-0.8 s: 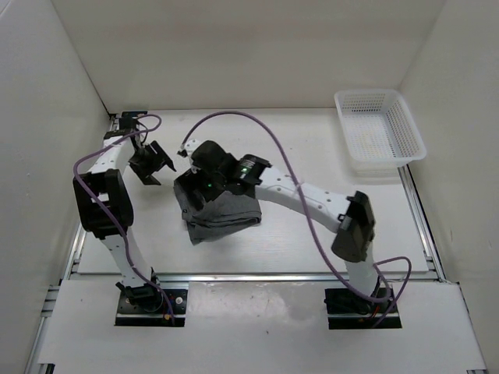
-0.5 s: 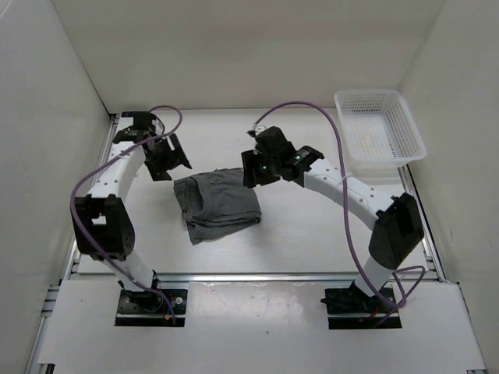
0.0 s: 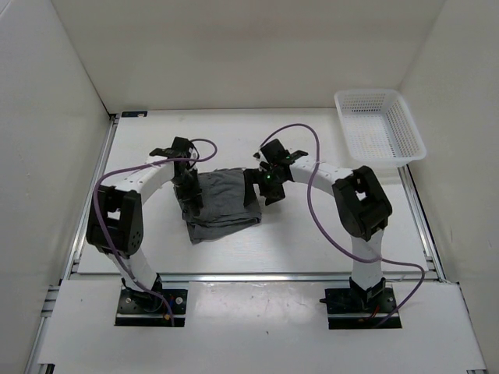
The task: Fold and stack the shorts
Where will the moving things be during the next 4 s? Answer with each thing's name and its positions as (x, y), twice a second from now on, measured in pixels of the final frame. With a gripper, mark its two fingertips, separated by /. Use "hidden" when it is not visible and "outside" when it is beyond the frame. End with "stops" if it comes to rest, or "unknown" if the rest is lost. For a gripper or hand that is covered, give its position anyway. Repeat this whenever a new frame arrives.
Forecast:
grey folded shorts: (218, 205) (213, 207) (213, 212) (212, 213) (228, 210) (253, 207) stops
robot's left gripper: (200, 206)/(202, 205) (189, 212)/(189, 212) (181, 222)/(198, 212) (173, 220)/(193, 207) (171, 188)/(194, 177) (227, 196)/(229, 196) (244, 179)/(244, 179) (238, 179)/(239, 179) (202, 125)/(226, 120)
robot's right gripper: (245, 205)/(264, 204) (249, 209)/(249, 209) (244, 210)/(261, 211) (238, 206)/(239, 206) (266, 204)/(266, 204) (276, 213)/(295, 220) (270, 184)/(270, 184) (268, 186)/(278, 189) (319, 147)/(347, 156)

